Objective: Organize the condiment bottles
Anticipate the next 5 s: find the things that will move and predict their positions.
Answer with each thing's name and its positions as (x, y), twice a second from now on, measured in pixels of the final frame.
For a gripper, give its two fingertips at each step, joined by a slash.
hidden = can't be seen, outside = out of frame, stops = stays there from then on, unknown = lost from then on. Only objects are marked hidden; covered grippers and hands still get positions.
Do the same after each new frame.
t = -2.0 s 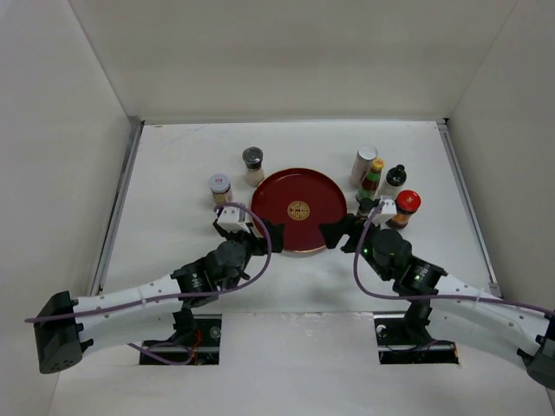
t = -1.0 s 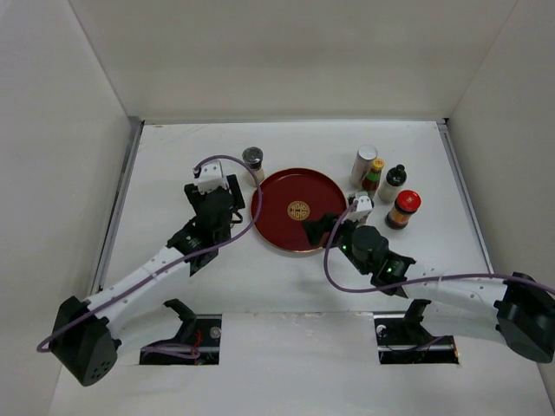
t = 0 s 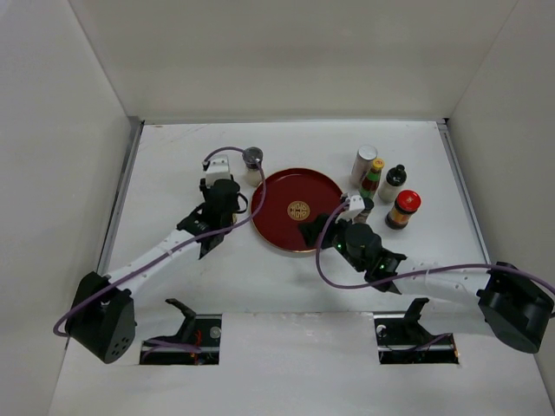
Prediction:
small yellow-label bottle: (229, 212) (276, 168) (292, 168) stops
glass grinder with dark cap: (253, 166) hidden (253, 166) (253, 166) hidden hidden hidden hidden (277, 175) (278, 183) (276, 183)
robot's left gripper: (219, 192)/(228, 191) (270, 150)/(279, 149) (285, 153)/(293, 154) (278, 153)/(303, 155) (250, 141)/(280, 138) (237, 152)/(265, 149) (246, 156)/(263, 155) (244, 150)/(264, 149) (268, 163)/(287, 165) (268, 171)/(288, 172) (249, 167)/(280, 167)
robot's right gripper: (299, 223)/(317, 220) (304, 221)/(321, 217) (306, 219)/(324, 216) (307, 217)/(326, 215) stops

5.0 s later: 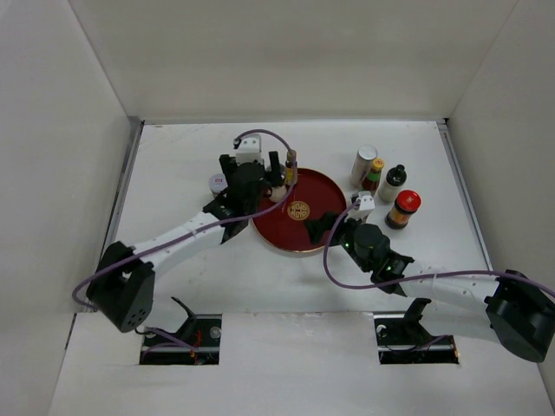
short white-lid jar: (221, 190) hidden hidden hidden hidden (267, 206) stops
robot's left gripper: (241, 165)/(273, 164) (205, 189)/(234, 183) (210, 187)/(228, 183) (236, 182)/(257, 181) (256, 202)/(275, 203) (251, 194)/(281, 194) (207, 195)/(237, 185) (197, 215)/(222, 199) (205, 214)/(229, 200) (202, 214)/(226, 199) (200, 213)/(223, 198)
robot's right gripper: (305, 219)/(328, 216) (303, 222)/(326, 219) (302, 223)/(326, 219) (307, 223)/(319, 221) (309, 220)/(319, 219) (314, 220)/(317, 220) (332, 205)/(337, 206) (364, 196)/(392, 205) (356, 199)/(376, 205) (354, 188)/(368, 191) (276, 211)/(289, 208)

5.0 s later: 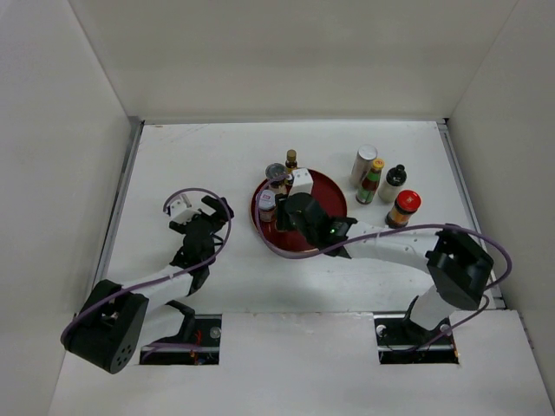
green-label sauce bottle with yellow cap: (370, 182) (370, 182) (370, 182) (370, 182) (371, 182) (364, 180) (326, 175) (314, 172) stops
robot's right gripper: (276, 211)/(289, 208) (265, 221)/(283, 215) (311, 167)/(339, 167) (371, 152)/(400, 159) (373, 160)/(387, 163) (373, 159)/(385, 161) (321, 152)/(332, 152) (311, 148)/(322, 147) (331, 127)/(360, 129) (355, 150)/(383, 155) (360, 160)/(379, 163)

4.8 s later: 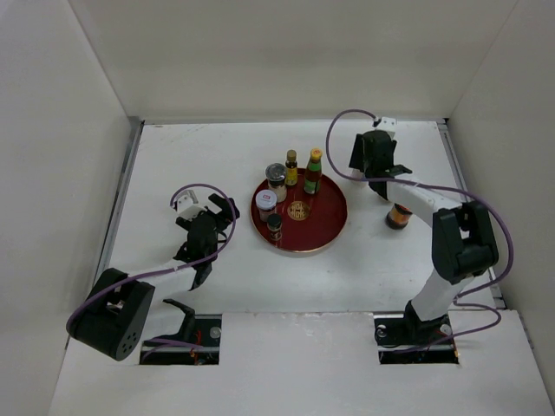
tall silver-lid shaker: (362, 166) (339, 179) (297, 197) stops
red-lid sauce jar: (403, 210) (403, 210) (403, 210) (403, 210) hidden hidden hidden hidden hidden (305, 218) (305, 218)
robot's right gripper: (358, 156)/(377, 159) (335, 170)/(355, 171) (289, 188)/(308, 185) (328, 165)/(358, 167) (403, 180)/(432, 195) (399, 193)/(426, 207) (392, 198)/(412, 208) (322, 198)/(345, 198) (290, 213)/(318, 209) (367, 168)/(395, 179) (385, 168)/(406, 177)

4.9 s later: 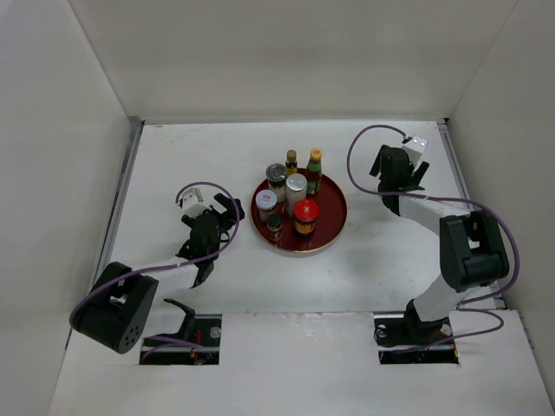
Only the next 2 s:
white bottle with black cap: hidden (375, 177) (348, 191) (328, 202) (328, 202)
robot's right gripper: (384, 166)/(410, 176) (383, 169)/(402, 176) (324, 183)/(343, 183) (319, 185)/(346, 186) (378, 162)/(402, 176)

